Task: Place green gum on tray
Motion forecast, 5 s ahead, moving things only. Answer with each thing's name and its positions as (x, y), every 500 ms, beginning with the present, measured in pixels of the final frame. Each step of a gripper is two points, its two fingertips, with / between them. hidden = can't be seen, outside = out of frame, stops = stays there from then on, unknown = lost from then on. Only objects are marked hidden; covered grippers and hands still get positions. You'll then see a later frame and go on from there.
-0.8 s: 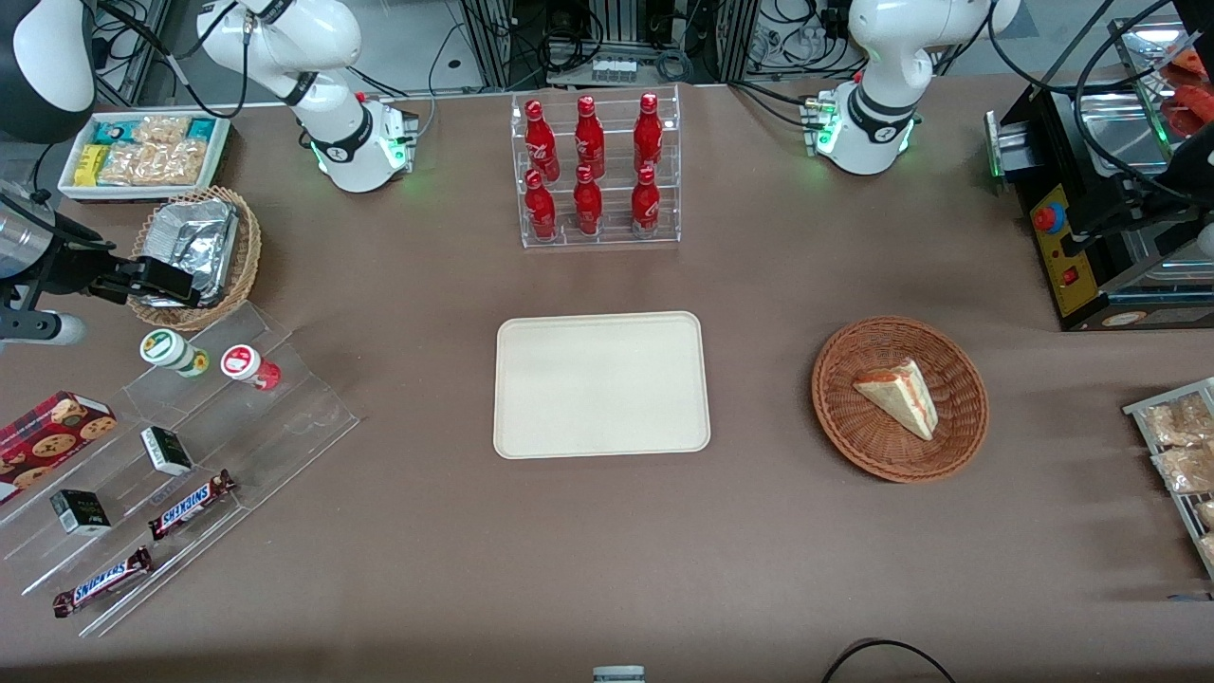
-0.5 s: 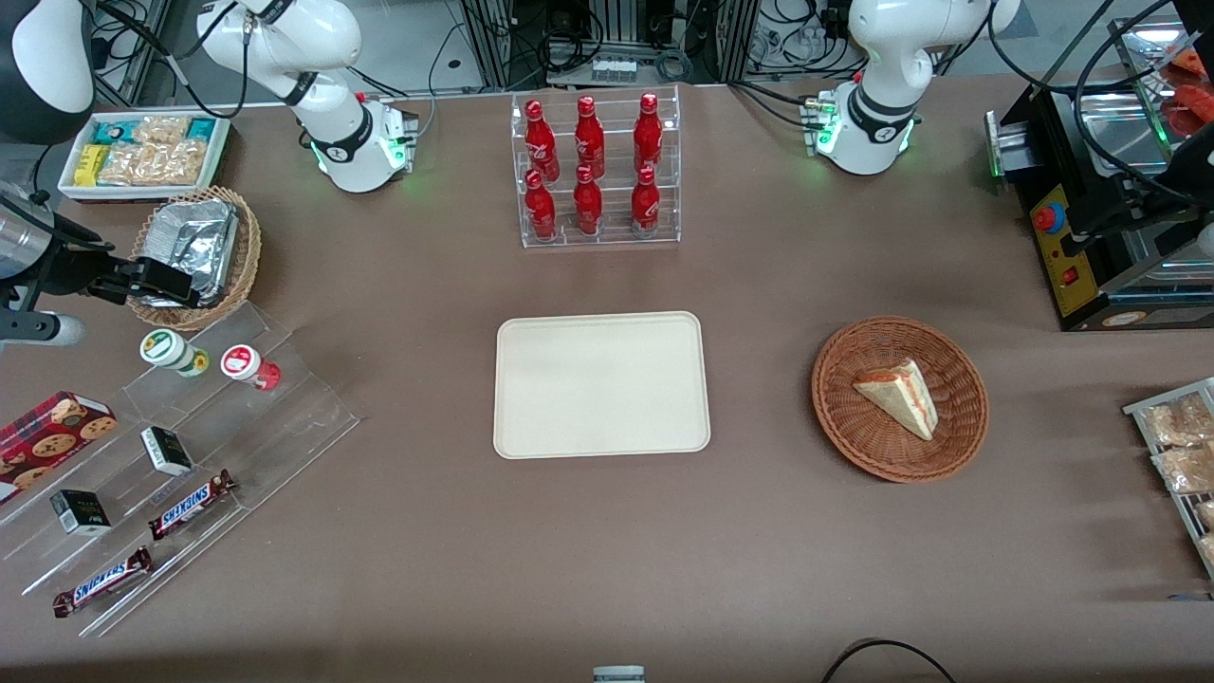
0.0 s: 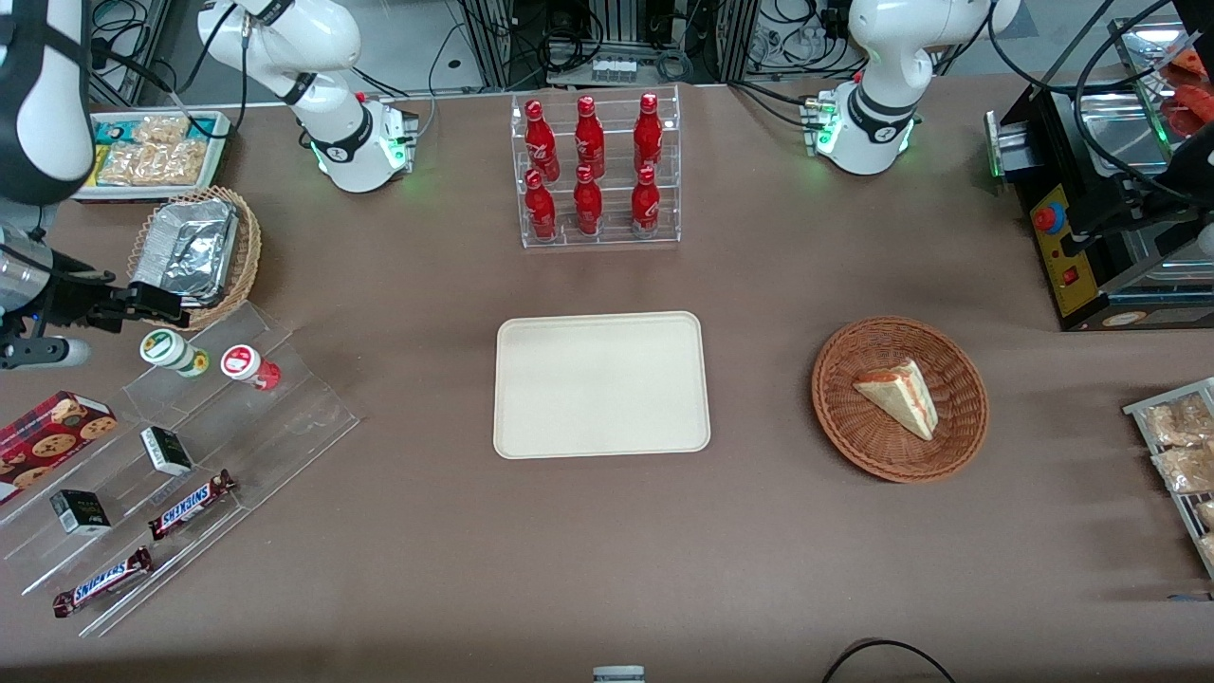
green-lidded gum bottle: (173, 353) (173, 353) (173, 353) (173, 353) (173, 353) (173, 353) (169, 353) (162, 350) (213, 349) (327, 352) (439, 352)
gripper: (124, 324)/(187, 320) (121, 351)/(179, 329) (128, 353)/(185, 328) (131, 354)/(187, 329) (136, 357)/(191, 332) (140, 359)/(193, 335) (154, 359)/(188, 344) (131, 356)/(166, 338) (172, 356)/(209, 337) (302, 349)/(339, 335) (411, 347)/(447, 340)

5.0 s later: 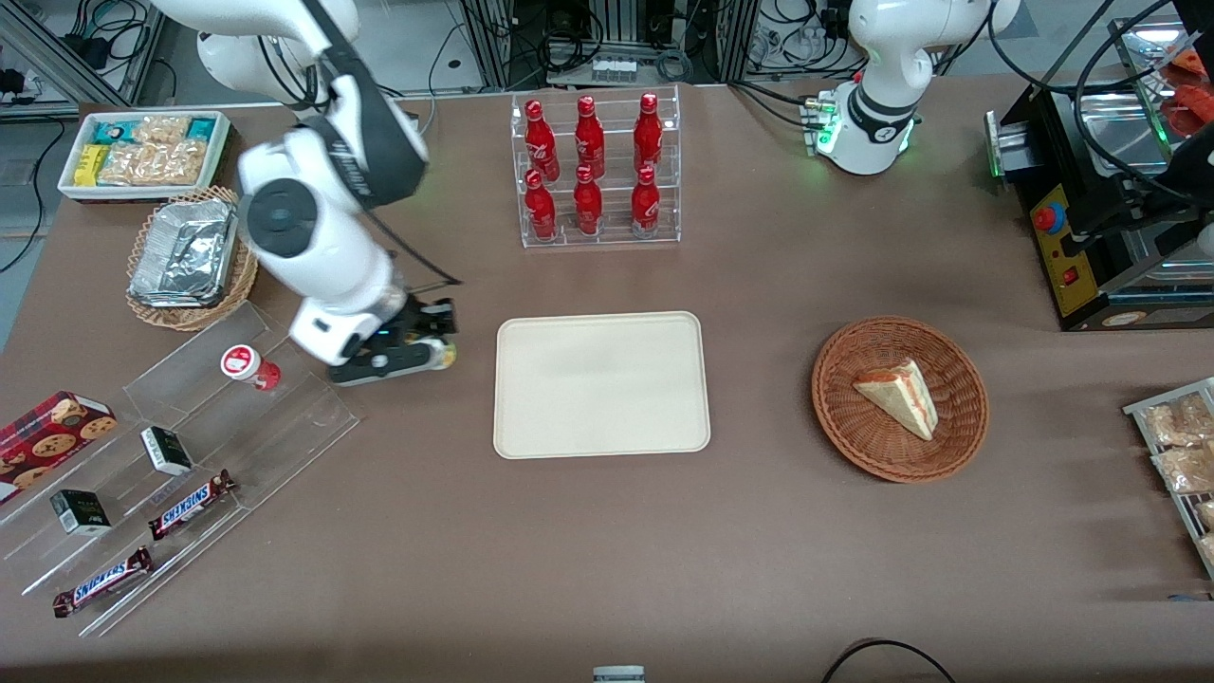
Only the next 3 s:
green-lidded gum bottle: (433, 353) (512, 343) hidden (599, 359) stops
gripper: (404, 347)/(440, 340) (498, 339)/(533, 335) (565, 350)/(596, 348) (585, 357)/(615, 354) (582, 359)/(614, 356) (562, 360)/(612, 357) (444, 324)/(505, 320)

